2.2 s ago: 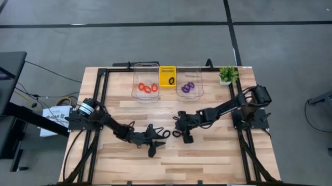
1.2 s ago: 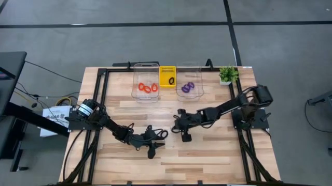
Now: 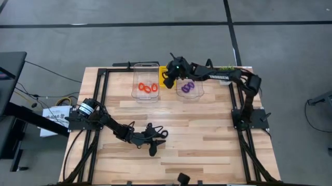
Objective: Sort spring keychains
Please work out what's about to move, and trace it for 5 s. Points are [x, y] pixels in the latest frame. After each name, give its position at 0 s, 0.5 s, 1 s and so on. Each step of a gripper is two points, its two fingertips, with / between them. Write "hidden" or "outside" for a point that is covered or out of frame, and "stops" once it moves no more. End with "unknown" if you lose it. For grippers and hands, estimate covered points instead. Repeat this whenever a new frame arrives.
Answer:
robot's left gripper: [165, 137]/[166, 141] [165, 137]/[166, 141] [165, 138]/[165, 142] [161, 139]/[162, 143] [161, 139]/[162, 143] [162, 138]/[163, 142] [162, 132]/[162, 137] [162, 128]/[163, 132] [163, 125]/[164, 129] [164, 127]/[165, 131] [167, 129]/[168, 132]
robot's right gripper: [165, 74]/[166, 73] [168, 70]/[169, 68] [166, 86]/[167, 82] [170, 117]/[169, 114] [171, 134]/[169, 130] [170, 135]/[169, 131] [176, 133]/[175, 130] [179, 132]/[178, 128] [183, 133]/[182, 129] stops

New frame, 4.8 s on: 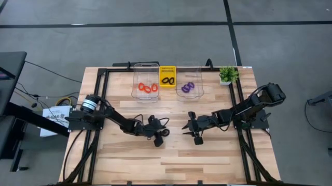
black spring keychain ring: [165, 133] [167, 132] [164, 134] [160, 135] [157, 134] [157, 133] stops
robot's left gripper: [165, 128]/[166, 132] [167, 131]/[167, 131] [167, 135]/[167, 135] [161, 132]/[161, 132] [158, 130]/[158, 130] stops
robot's right gripper: [183, 134]/[182, 130] [182, 134]/[182, 130] [180, 133]/[179, 129] [176, 132]/[175, 128] [174, 131]/[173, 127] [175, 133]/[174, 129] [176, 135]/[174, 131] [167, 140]/[166, 136] [162, 135]/[161, 131] [161, 130]/[161, 125] [161, 129]/[161, 125]

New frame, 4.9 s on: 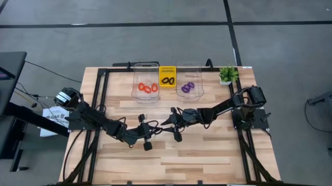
black spring keychain ring: [158, 131] [159, 131] [158, 130] [159, 123] [164, 92] [168, 75] [167, 73] [168, 78] stops
robot's left gripper: [160, 129]/[160, 129] [160, 128]/[160, 128] [160, 128]/[160, 128] [160, 127]/[161, 131] [149, 123]/[150, 128] [145, 116]/[146, 122] [145, 117]/[146, 122] [145, 117]/[146, 122] [144, 117]/[145, 122] [135, 118]/[134, 124] [131, 115]/[131, 120]
robot's right gripper: [161, 129]/[161, 125] [160, 131]/[159, 127] [160, 130]/[160, 129] [161, 127]/[161, 126] [166, 93]/[166, 93] [170, 72]/[170, 72] [168, 75]/[169, 74] [167, 76]/[169, 72] [166, 77]/[168, 73] [185, 91]/[186, 86] [205, 101]/[206, 97]

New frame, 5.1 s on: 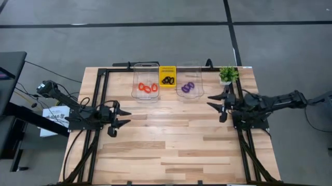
robot's right gripper: [207, 102]/[207, 98] [209, 109]/[210, 105] stops

